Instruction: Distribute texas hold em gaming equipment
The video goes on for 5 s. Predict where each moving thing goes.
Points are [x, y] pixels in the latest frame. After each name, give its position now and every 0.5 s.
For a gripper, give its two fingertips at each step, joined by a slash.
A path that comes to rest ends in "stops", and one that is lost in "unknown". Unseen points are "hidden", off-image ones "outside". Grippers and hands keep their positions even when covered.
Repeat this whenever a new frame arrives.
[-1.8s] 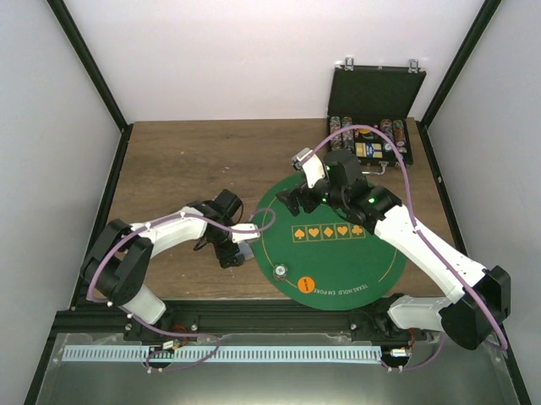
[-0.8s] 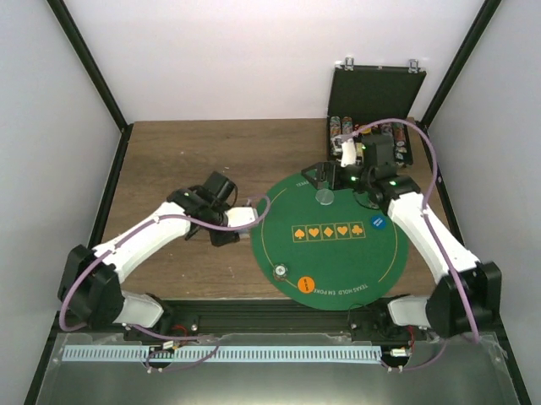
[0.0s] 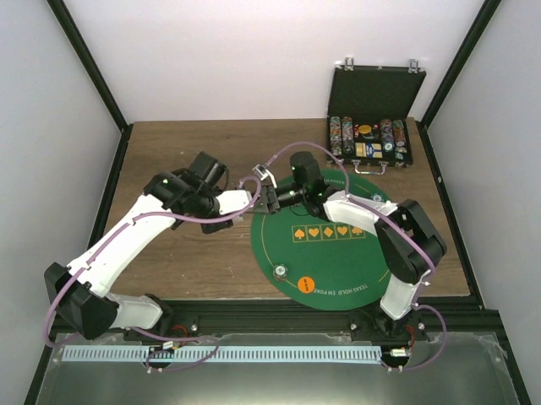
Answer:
deck of blue-backed playing cards: [233, 216] [235, 243] [236, 246] [234, 246] [233, 242] [232, 230] [231, 220] stops
left gripper: [233, 220]/[233, 211] [235, 249]/[233, 239] [237, 257]/[232, 240] [230, 256]/[228, 239] [229, 249]/[229, 237] [229, 234]/[229, 225] [230, 224]/[230, 215] stops
right gripper: [242, 208]/[247, 213] [254, 198]/[270, 205] [267, 192]/[284, 203] [269, 192]/[286, 205] [270, 192]/[288, 205] [265, 196]/[283, 206] [253, 204]/[269, 210] [242, 208]/[249, 214] [235, 213]/[240, 218] stops

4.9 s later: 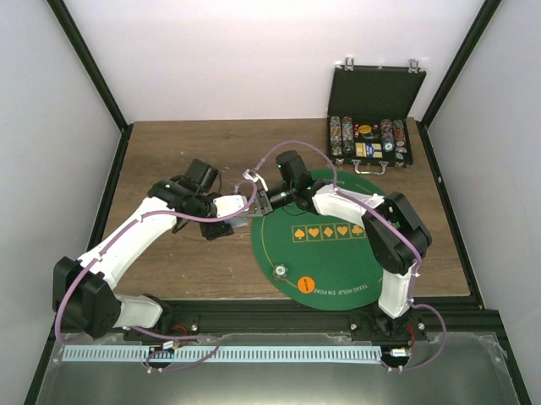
blue-backed playing card: [236, 218] [237, 216] [237, 215] [239, 214] [243, 206] [280, 180] [313, 185] [342, 200] [358, 208] hidden hidden
left gripper: [232, 224]/[232, 215] [232, 223]/[232, 214] [232, 222]/[232, 213] [231, 222]/[231, 213] [228, 223]/[228, 214] [225, 224]/[225, 215] stops
right gripper: [236, 212]/[240, 217] [240, 210]/[243, 215] [243, 209]/[246, 213] [246, 209]/[248, 212] [251, 204]/[252, 207] [288, 180]/[290, 183] [318, 186]/[320, 188] [342, 202]/[345, 204] [361, 223]/[364, 225] [372, 244]/[375, 246] [367, 248]/[369, 250]

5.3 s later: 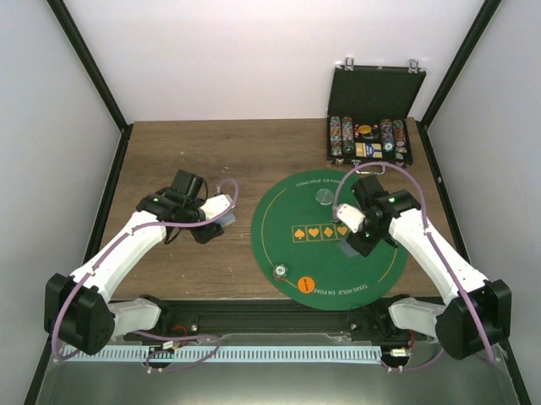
blue-backed playing card: [351, 247] [326, 282] [333, 298] [330, 290] stops
right gripper: [353, 247]/[356, 249] [332, 276]/[335, 277] [336, 290]/[339, 291] [332, 279]/[335, 280] [310, 227]/[324, 239] [270, 197]/[289, 209] [247, 200]/[262, 207] [237, 207]/[246, 213] [239, 208]/[245, 213] [244, 208]/[246, 211] [246, 207]/[248, 209]

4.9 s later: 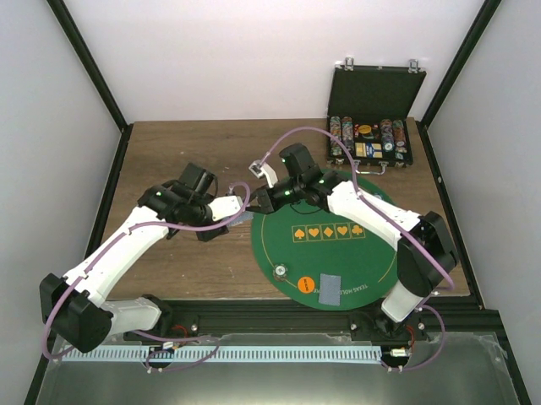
blue-backed playing card: [238, 213] [244, 206] [280, 191] [356, 209] [371, 248] [380, 248] [383, 245] stops
right gripper: [246, 208]/[248, 210] [252, 200]/[254, 203] [286, 187]/[288, 189] [356, 207]/[358, 210] [372, 248]/[374, 249] [378, 247]/[381, 248] [379, 244]/[385, 246] [364, 210]/[374, 223] [323, 179]/[337, 199] [252, 199]/[270, 208] [238, 205]/[252, 210]

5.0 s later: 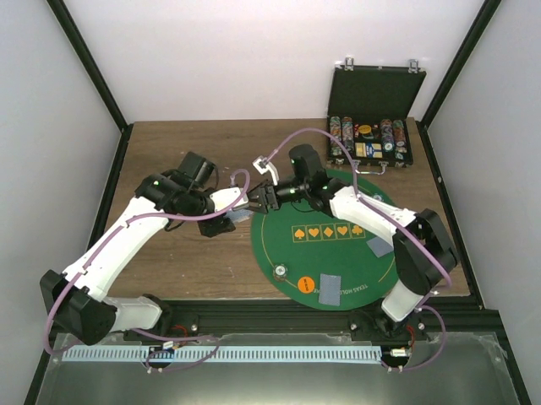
blue-backed playing card: [239, 211] [240, 208] [258, 224] [276, 243] [288, 254] [288, 254] [288, 256] [288, 256] [303, 236] [325, 274] [326, 284]
right gripper: [238, 205]/[251, 210] [246, 204]/[249, 207] [248, 203]/[251, 206] [267, 213]/[277, 217] [280, 229]/[294, 233] [282, 245]/[292, 247] [283, 249]/[292, 250] [289, 247]/[292, 248] [309, 233]/[312, 235] [330, 267]/[332, 269] [331, 274]/[336, 279]

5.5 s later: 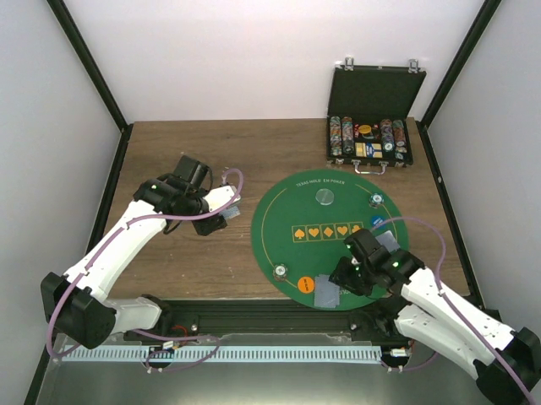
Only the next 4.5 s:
blue-backed playing card: hidden hidden hidden [237, 217] [236, 216] [237, 214] [242, 207] [264, 190] [317, 185] [295, 193]
right gripper: [330, 279]/[340, 287] [282, 229]/[298, 236] [250, 205]/[266, 211] [234, 211]/[240, 217] [234, 211]/[239, 214] [242, 208]/[244, 211] [249, 201]/[251, 203] [270, 187]/[271, 190] [322, 182]/[324, 186] [303, 192]/[308, 196]

